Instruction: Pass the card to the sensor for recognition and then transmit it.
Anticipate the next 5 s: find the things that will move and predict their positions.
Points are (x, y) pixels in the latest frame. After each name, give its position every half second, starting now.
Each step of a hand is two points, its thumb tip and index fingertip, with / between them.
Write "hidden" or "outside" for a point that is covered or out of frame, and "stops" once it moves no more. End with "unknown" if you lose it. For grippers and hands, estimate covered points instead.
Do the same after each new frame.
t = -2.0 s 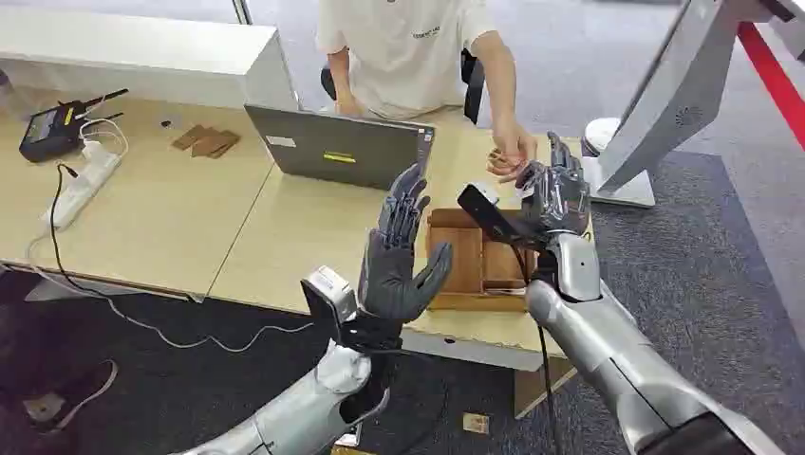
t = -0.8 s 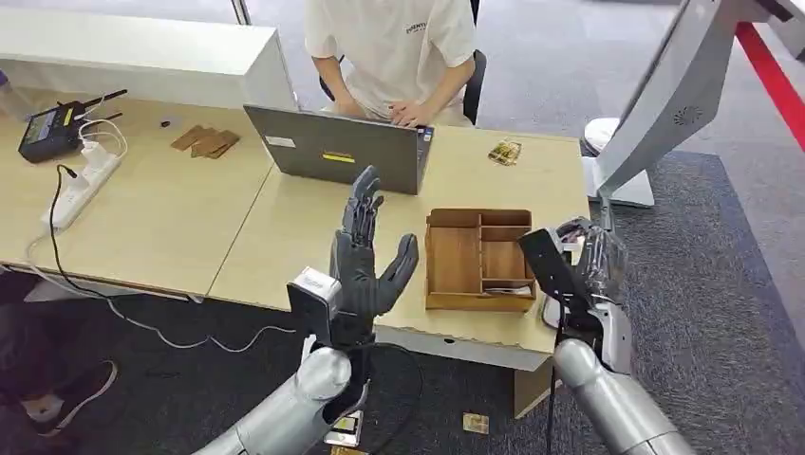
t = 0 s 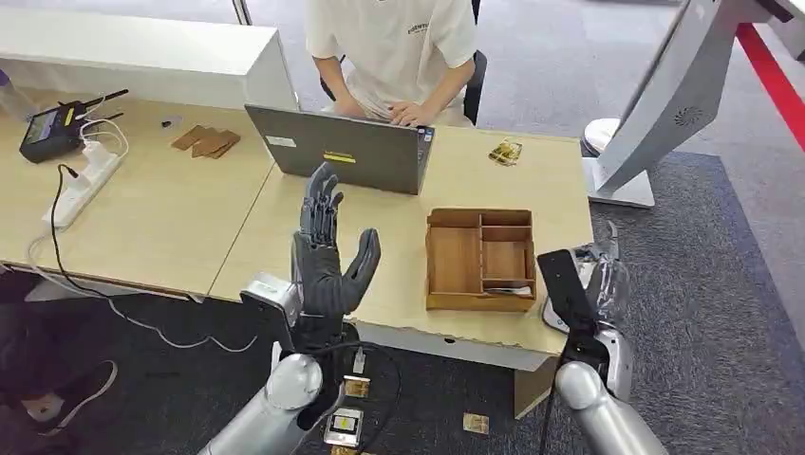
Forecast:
white card: (582, 270) (579, 280) (582, 292) (586, 298) (590, 304) (593, 295) (602, 252) (579, 187) (539, 149) (504, 138) (471, 147)
left robot hand: (370, 231)/(327, 163) (366, 226)/(322, 161) (370, 224)/(327, 156) (372, 224)/(332, 158) (375, 225)/(337, 160) (353, 225)/(346, 158) (338, 224)/(350, 157) (349, 225)/(374, 157) (374, 229)/(408, 159) (388, 235)/(423, 167) (392, 234)/(424, 169)
right robot hand: (580, 269)/(577, 251) (580, 279)/(575, 264) (584, 293)/(580, 279) (588, 301)/(584, 288) (592, 309)/(589, 297) (595, 301)/(593, 286) (603, 258)/(604, 240) (595, 188)/(602, 166) (578, 155)/(589, 130) (565, 167)/(575, 138) (535, 187)/(578, 128)
human hand on the right: (392, 108)/(390, 123) (392, 108)/(391, 124) (392, 108)/(390, 123) (395, 107)/(393, 123) (398, 107)/(396, 123) (398, 107)/(395, 123) (444, 108)/(444, 131) (516, 119)/(521, 163) (530, 123)/(529, 167) (501, 123)/(503, 154) (462, 127)/(470, 144)

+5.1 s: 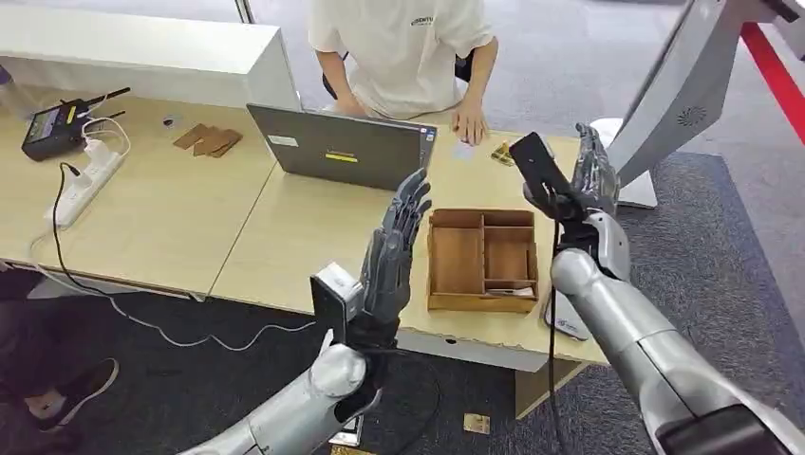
left robot hand: (392, 234)/(424, 170) (369, 226)/(389, 161) (361, 228)/(379, 161) (353, 231)/(372, 162) (352, 233)/(375, 162) (358, 231)/(381, 161) (367, 236)/(395, 166) (371, 241)/(402, 170) stops
right robot hand: (528, 191)/(580, 126) (512, 227)/(575, 175) (510, 261)/(559, 204) (503, 291)/(527, 226) (497, 317)/(506, 244) (497, 328)/(513, 256) (503, 310)/(531, 245) (512, 300)/(537, 233) (512, 296)/(533, 228) (500, 300)/(512, 231) (488, 309)/(494, 241)
human hand on the right: (454, 128)/(463, 142) (405, 119)/(421, 147) (401, 121)/(423, 150) (402, 121)/(424, 150) (402, 121)/(424, 150) (401, 121)/(425, 150) (395, 121)/(425, 151) (394, 121)/(425, 152) (394, 121)/(425, 152) (394, 121)/(425, 153) (404, 120)/(428, 148)

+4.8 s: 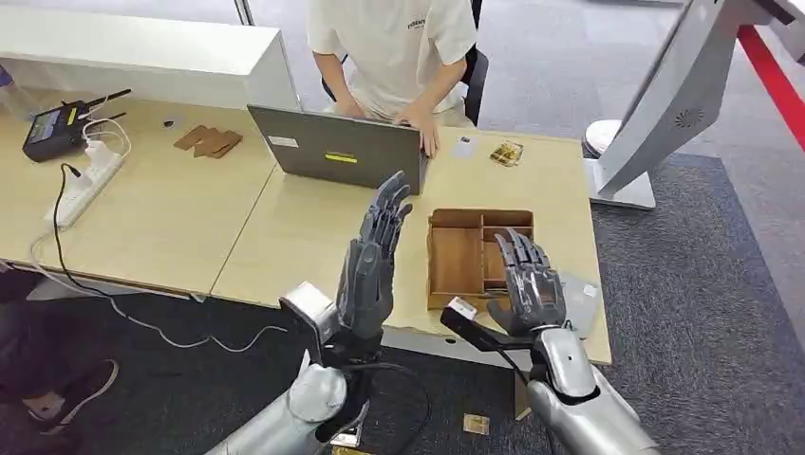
right robot hand: (491, 304)/(498, 235) (485, 317)/(487, 249) (485, 323)/(484, 256) (493, 318)/(494, 252) (501, 314)/(504, 247) (505, 311)/(509, 246) (505, 309)/(510, 244) (508, 308)/(513, 243) (514, 308)/(518, 244) (518, 299)/(532, 249) (522, 302)/(537, 253)
human hand on the right: (395, 121)/(425, 153) (417, 119)/(431, 141) (428, 118)/(432, 135) stops

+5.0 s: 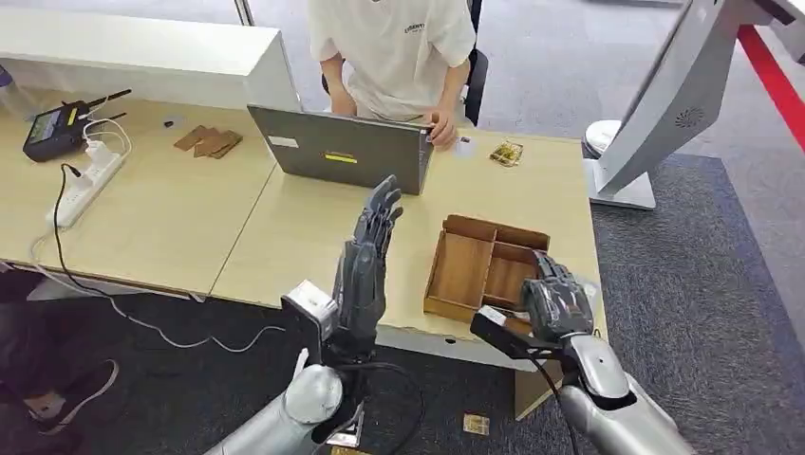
left robot hand: (365, 245)/(392, 176) (373, 250)/(406, 179) (382, 257)/(415, 185) (390, 262)/(422, 191) (392, 264)/(425, 195) (390, 264)/(423, 195) (391, 264)/(424, 196) (395, 265)/(428, 197) stops
right robot hand: (522, 302)/(537, 253) (521, 307)/(527, 259) (525, 311)/(534, 247) (527, 310)/(540, 242) (530, 308)/(543, 240) (535, 298)/(555, 228) (539, 298)/(558, 224) (519, 318)/(526, 243) (497, 317)/(499, 244) (486, 317)/(485, 248) (494, 320)/(495, 252)
human hand on the right: (426, 119)/(429, 138) (460, 182)/(474, 191) (471, 208)/(484, 218) (470, 210)/(483, 221) (467, 209)/(482, 220) (465, 206)/(480, 217) (459, 195)/(474, 205) (444, 171)/(452, 177) (447, 175)/(454, 181) stops

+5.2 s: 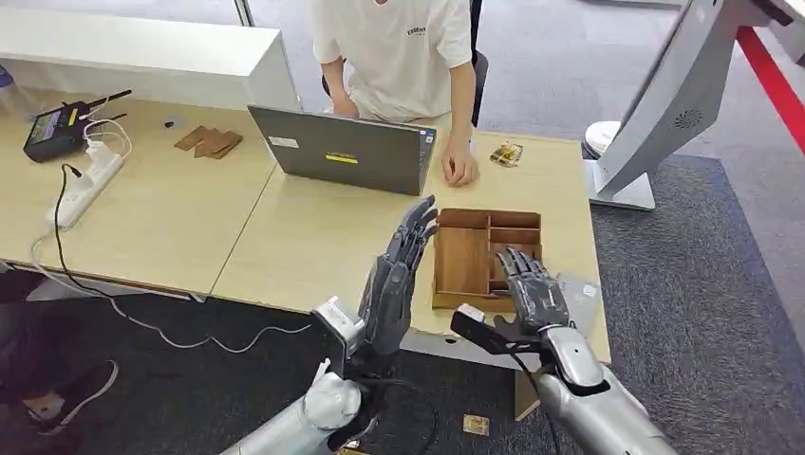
small brown wooden piece: hidden hidden hidden hidden hidden hidden hidden (511, 275) (518, 270) (525, 236) (531, 202)
left robot hand: (399, 265)/(434, 197) (396, 265)/(430, 197) (398, 266)/(432, 198) (400, 267)/(433, 199) (401, 268)/(434, 200) (401, 268)/(435, 200) (401, 268)/(436, 201) (403, 268)/(437, 202) (406, 270)/(438, 204) (412, 268)/(450, 198) (418, 266)/(462, 193)
right robot hand: (498, 322)/(499, 254) (511, 312)/(518, 245) (512, 311)/(519, 245) (513, 310)/(520, 244) (514, 308)/(521, 244) (512, 302)/(521, 244) (509, 296)/(522, 245) (511, 289)/(521, 248) (519, 278)/(518, 255) (527, 243)/(526, 220) (534, 209)/(534, 185)
human hand on the right: (448, 177)/(455, 184) (448, 177)/(455, 184) (448, 177)/(455, 184) (448, 177)/(455, 184) (448, 177)/(455, 184) (448, 177)/(455, 184) (448, 177)/(455, 184) (456, 168)/(462, 177) (478, 146)/(479, 162) (498, 158)/(502, 174) (518, 170)/(524, 185)

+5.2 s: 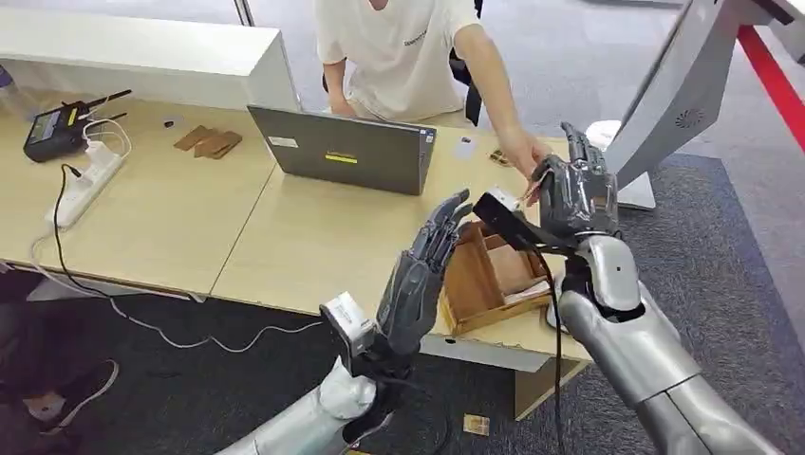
wooden organizer box: (488, 271) (488, 271) (488, 271) (488, 271) (488, 271) (488, 271) (488, 271) (488, 271) (488, 271) (484, 261) (478, 246)
small brown wooden piece: (533, 189) (516, 178) (508, 160) (506, 155) (505, 156) (506, 155) (503, 150) (488, 149) (467, 182) (457, 203) (460, 186)
left robot hand: (420, 265)/(467, 191) (419, 264)/(467, 193) (420, 266)/(464, 195) (394, 257)/(423, 182) (326, 245)/(345, 157) (272, 234)/(286, 144) (260, 227)/(269, 148) (267, 226)/(277, 156) (275, 227)/(287, 157) (281, 229)/(293, 157) (283, 229)/(296, 157)
right robot hand: (537, 195)/(537, 171) (525, 197)/(531, 158) (519, 206)/(546, 138) (531, 221)/(575, 170) (563, 244)/(618, 222) (557, 251)/(619, 217) (529, 260)/(602, 205) (516, 269)/(595, 203) (511, 274)/(591, 204) (508, 277)/(586, 208) (507, 277)/(585, 209)
human hand on the right: (526, 175)/(533, 190) (514, 160)/(521, 172) (509, 152)/(522, 163) (501, 149)/(516, 163) (493, 151)/(506, 164) (491, 151)/(504, 163) (493, 145)/(507, 159) (481, 145)/(493, 166) (460, 177)/(474, 203) (451, 196)/(466, 221) (454, 180)/(468, 205)

